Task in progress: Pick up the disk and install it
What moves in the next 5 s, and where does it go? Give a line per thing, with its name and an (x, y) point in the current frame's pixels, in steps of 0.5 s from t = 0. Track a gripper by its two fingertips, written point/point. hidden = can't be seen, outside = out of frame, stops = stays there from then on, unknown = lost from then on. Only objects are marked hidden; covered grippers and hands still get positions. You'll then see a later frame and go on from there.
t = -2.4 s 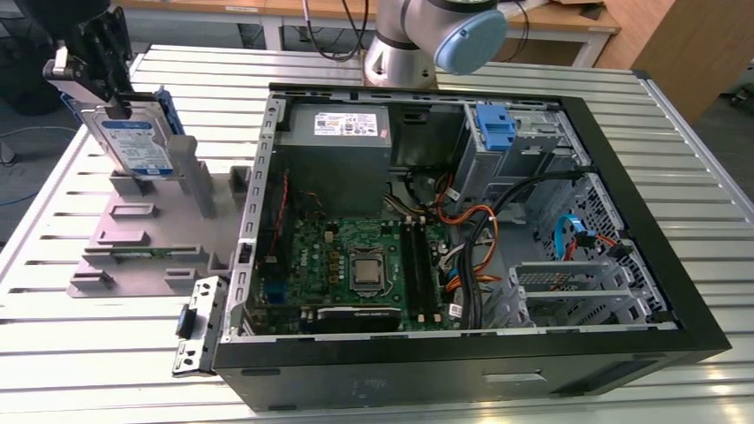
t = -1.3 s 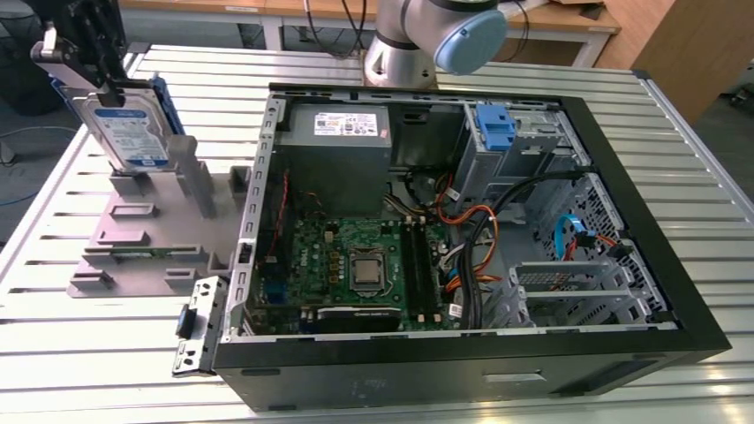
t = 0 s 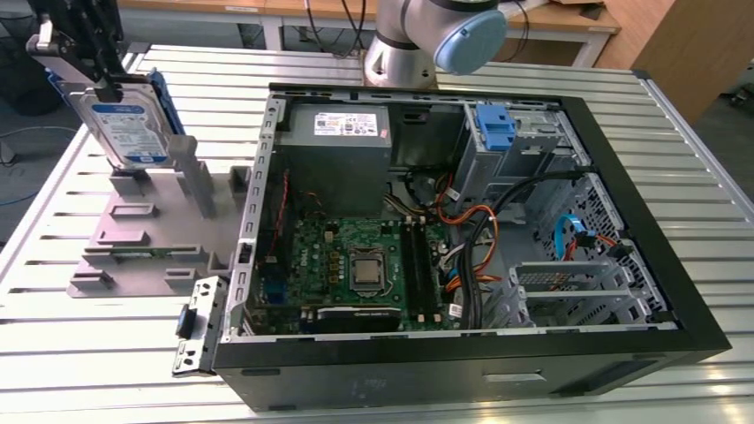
hard disk in blue caddy: (125, 126) (124, 125) (124, 125) (123, 124) (122, 121) (120, 119) (117, 114) (114, 109) stops
black robot gripper: (110, 99)/(115, 86) (108, 98)/(114, 85) (108, 98)/(114, 85) (108, 97)/(114, 84) (107, 94)/(113, 81) (106, 92)/(112, 79) (101, 86)/(107, 73) (99, 80)/(105, 67) stops

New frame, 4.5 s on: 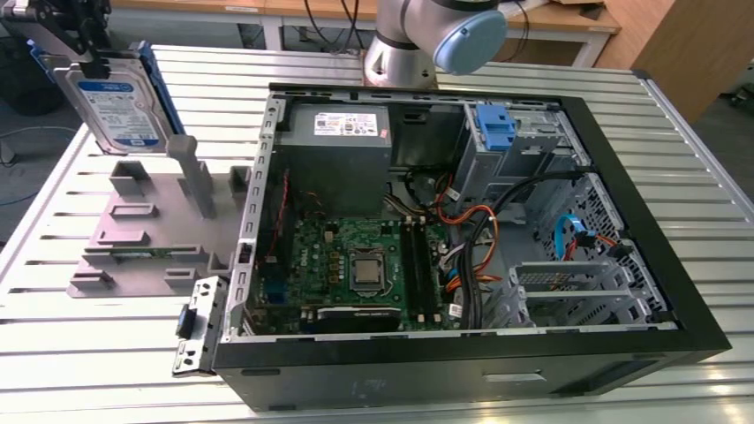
black robot gripper: (97, 77)/(102, 64) (96, 76)/(102, 63) (95, 75)/(101, 62) (95, 74)/(101, 61) (93, 71)/(99, 58) (91, 68)/(97, 56) (91, 67)/(97, 54) stops

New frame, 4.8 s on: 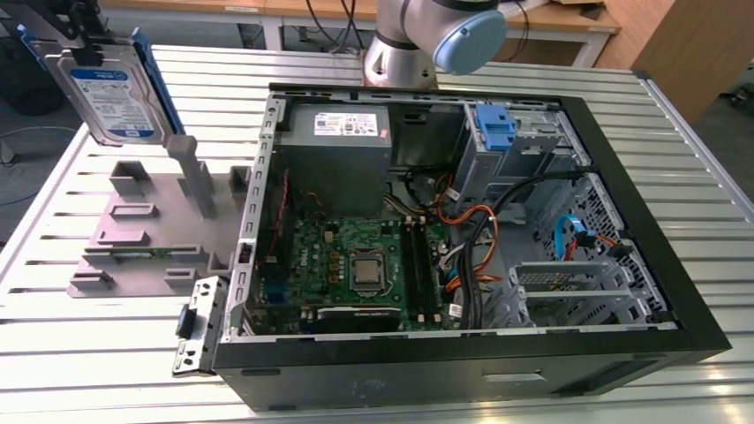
hard disk in blue caddy: (105, 94) (104, 93) (104, 92) (104, 92) (103, 90) (101, 87) (99, 84) (97, 82) stops
black robot gripper: (88, 64)/(94, 51) (87, 61)/(93, 48) (86, 60)/(92, 47) (86, 60)/(92, 47) (85, 58)/(91, 45) (83, 55)/(89, 42) (81, 51)/(87, 38) (80, 49)/(86, 36) stops

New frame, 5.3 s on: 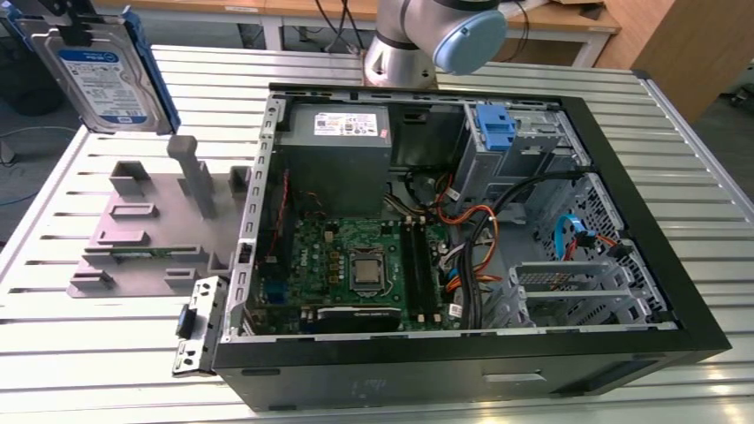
hard disk in blue caddy: (95, 78) (91, 68) (86, 58) (81, 48) (76, 38) (73, 31) (71, 27) (70, 23) stops
black robot gripper: (77, 44)/(82, 31) (71, 34)/(77, 24) (66, 24)/(72, 17) (61, 14)/(67, 10) (55, 4)/(62, 3) outside outside outside outside outside outside

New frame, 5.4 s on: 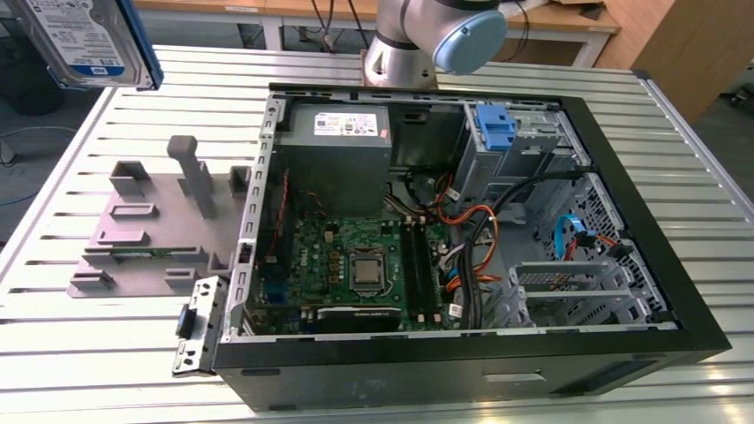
hard disk in blue caddy: (68, 19) (70, 19) (71, 18) (72, 18) (74, 18) (79, 18) (88, 18) (96, 19) (104, 19) (112, 19) (118, 20)

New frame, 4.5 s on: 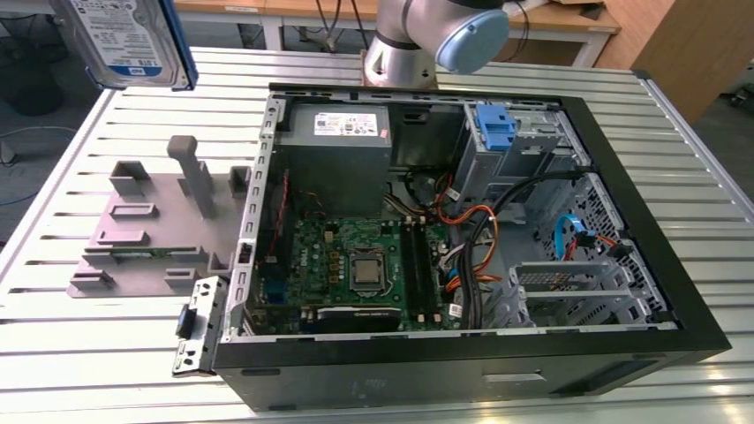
hard disk in blue caddy: (112, 19) (118, 20) (122, 20) (125, 21) (127, 21) (131, 24) (135, 27) (139, 28) (151, 28) (163, 29) (177, 29)

